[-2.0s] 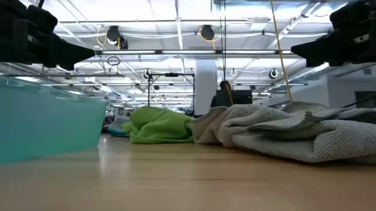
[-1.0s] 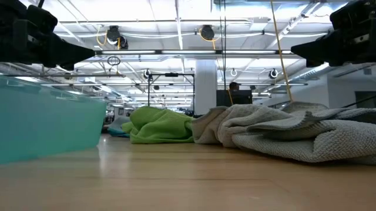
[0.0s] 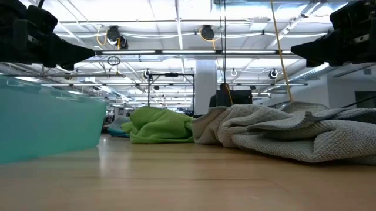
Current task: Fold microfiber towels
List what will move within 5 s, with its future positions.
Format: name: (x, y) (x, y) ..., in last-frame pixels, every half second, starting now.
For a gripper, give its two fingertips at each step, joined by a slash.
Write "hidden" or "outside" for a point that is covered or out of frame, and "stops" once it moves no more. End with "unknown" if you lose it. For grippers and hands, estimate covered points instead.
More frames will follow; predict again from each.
robot's left gripper: (95, 53)/(94, 52) (95, 53)/(94, 53) (95, 53)/(94, 53) (95, 53)/(94, 53) (95, 53)/(94, 53) (95, 53)/(94, 53) (95, 53)/(94, 53) (95, 53)/(94, 52) (95, 51)/(94, 50) (95, 31)/(94, 28) outside
robot's right gripper: (293, 61)/(293, 61) (293, 61)/(293, 61) (293, 61)/(293, 61) (293, 61)/(293, 61) (293, 61)/(293, 61) (293, 61)/(293, 61) (293, 61)/(293, 61) (292, 59)/(292, 59) (289, 30)/(289, 30) (273, 14)/(273, 14) outside

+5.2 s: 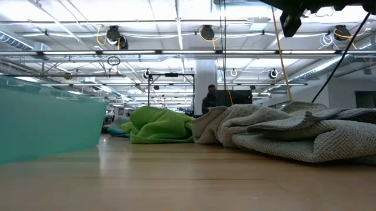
robot's left gripper: outside outside outside outside outside outside outside outside (160, 23)/(166, 18) (126, 62)/(132, 61) (117, 88)/(130, 87)

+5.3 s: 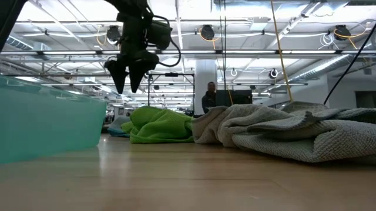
light blue towel with teal trim: (134, 126) (134, 126) (134, 126) (134, 126) (137, 117) (141, 103) (151, 85) (176, 58) (176, 52) (167, 42) (158, 32)
green towel: (161, 125) (161, 125) (161, 125) (161, 125) (160, 125) (159, 123) (161, 119) (168, 109) (169, 108) (166, 116) (163, 124)
robot's left gripper: (120, 94)/(133, 92) (120, 93)/(134, 91) (124, 104)/(140, 104) (121, 122)/(134, 124) (146, 97)/(146, 97) (154, 57)/(154, 57) (160, 41)/(160, 41) (179, 0)/(179, 0) outside outside outside
robot's right gripper: outside outside outside outside outside (247, 1)/(247, 1) (244, 8)/(244, 8) outside (202, 15)/(205, 25) (208, 88)/(211, 93) (192, 134)/(194, 137)

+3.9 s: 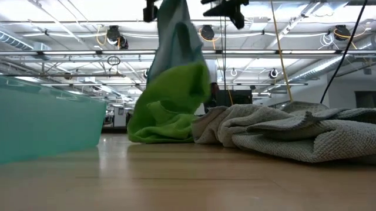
light blue towel with teal trim: (178, 54) (169, 44) (159, 34) (148, 41) (135, 72) (139, 89) (170, 85) (188, 76) (199, 63) (200, 71) (199, 74)
green towel: (169, 107) (166, 114) (164, 122) (163, 127) (165, 127) stops
robot's left gripper: outside outside outside outside outside (153, 7)/(154, 6) (177, 6)/(177, 5) outside outside outside outside
robot's right gripper: (201, 6)/(204, 16) (207, 75)/(209, 80) (195, 127)/(197, 131) (181, 115)/(183, 117) (206, 73)/(208, 77) (199, 47)/(203, 57) (213, 5)/(215, 18) outside/(248, 7) outside/(275, 8) outside/(254, 3) outside

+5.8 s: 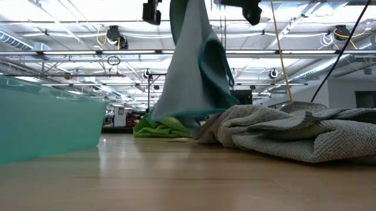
light blue towel with teal trim: (194, 77) (196, 81) (198, 84) (200, 86) (200, 86) (200, 87) (198, 96) (195, 102) (191, 100) (186, 98) (183, 95)
robot's left gripper: outside outside (205, 6)/(205, 5) (204, 7)/(204, 6) (204, 5)/(204, 4) (203, 6)/outside (196, 9)/outside outside (202, 21)/outside (204, 36)/(206, 32) (199, 27)/(199, 27)
robot's right gripper: outside/(222, 5) outside/(221, 9) (223, 10)/(218, 11) (217, 6)/(212, 0) (212, 9)/(210, 7) (211, 10)/(211, 10) (212, 8)/(212, 8) (209, 4)/(209, 4) (207, 14)/(207, 14) (208, 19)/(208, 19) (213, 18)/(215, 28)

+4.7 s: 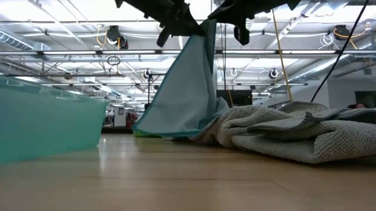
light blue towel with teal trim: (186, 97) (181, 94) (182, 94) (182, 95) (188, 97) (193, 95) (194, 95) (194, 95) (193, 96) (189, 95) (184, 95)
robot's left gripper: (203, 35)/(204, 34) (197, 28)/(197, 27) (196, 29)/(196, 29) (196, 29)/(196, 29) (191, 38)/(191, 38) (195, 31)/(199, 20) (197, 22)/(202, 14) (202, 21)/(202, 20) (201, 15)/(201, 15) (192, 15)/(192, 15) (176, 16)/(176, 16)
robot's right gripper: (208, 18)/(208, 19) (212, 14)/(214, 28) (198, 20)/(203, 28) (196, 35)/(197, 38) (201, 37)/(202, 37) (202, 34)/(202, 34) (202, 32)/(202, 32) (202, 32)/(202, 32) (222, 46)/(224, 52) (230, 71)/(235, 79) (224, 93)/(230, 104)

